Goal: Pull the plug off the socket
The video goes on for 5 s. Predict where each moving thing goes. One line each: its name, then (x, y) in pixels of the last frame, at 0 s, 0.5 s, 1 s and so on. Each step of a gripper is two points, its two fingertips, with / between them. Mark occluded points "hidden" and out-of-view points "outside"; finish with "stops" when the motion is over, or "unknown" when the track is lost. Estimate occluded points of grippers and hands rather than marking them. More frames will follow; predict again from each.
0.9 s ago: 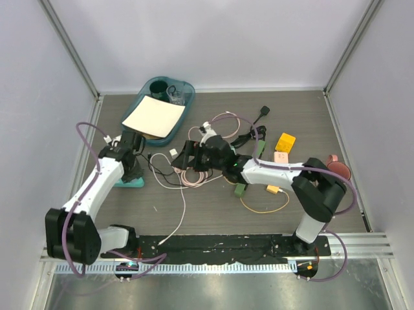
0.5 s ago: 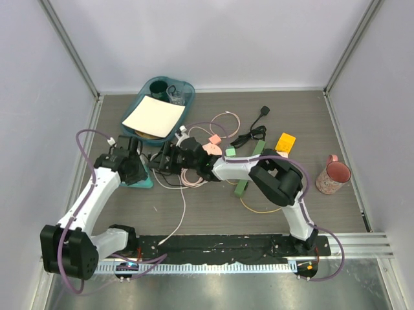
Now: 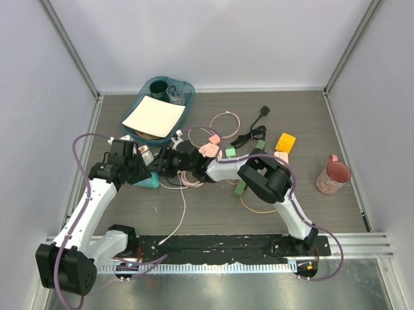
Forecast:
white cube plug adapter: (144, 156) (145, 156) (145, 155) (144, 155) (146, 159) (147, 161) stops
robot's left gripper: (144, 177)/(150, 175) (144, 178)/(149, 175) (142, 178)/(148, 176) (143, 178)/(149, 175) (142, 180)/(148, 177) (129, 170)/(135, 167) (118, 175)/(123, 171) (112, 171)/(128, 157) (125, 166)/(144, 155) (139, 168)/(157, 159) (143, 166)/(155, 161)
robot's right gripper: (146, 170)/(153, 173) (148, 171)/(152, 174) (148, 170)/(152, 172) (149, 169)/(153, 170) (150, 172)/(154, 174) (152, 175)/(157, 177) (155, 176)/(159, 177) stops

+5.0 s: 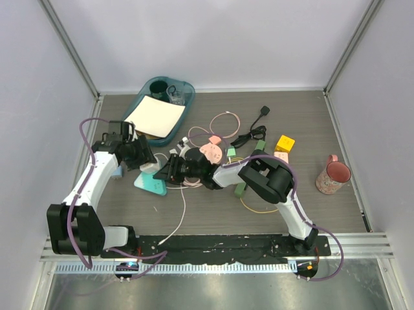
teal triangular power strip: (151, 181) (148, 182) (148, 182) (148, 183) (151, 182) (152, 182) (153, 177) (158, 173) (162, 170) stops
white cube plug adapter: (149, 163) (146, 163) (144, 164) (144, 166) (147, 165) (148, 166) (146, 162) (139, 168) (128, 191) (135, 195) (143, 196)
robot's left gripper: (143, 166)/(155, 161) (139, 167)/(152, 161) (138, 168)/(151, 162) (138, 170)/(151, 163) (141, 169)/(153, 162) (140, 168)/(152, 160) (141, 166)/(153, 159) (127, 170)/(138, 160) (122, 198)/(132, 186) (113, 189)/(129, 171) (144, 158)/(164, 150)
robot's right gripper: (155, 178)/(159, 180) (153, 177)/(157, 178) (153, 177)/(156, 178) (153, 178)/(157, 179) (156, 176)/(160, 177) (156, 174)/(159, 175) (159, 174)/(163, 175) (163, 171)/(167, 173) (162, 164)/(176, 167) (179, 160)/(197, 160) (235, 150)/(257, 151)

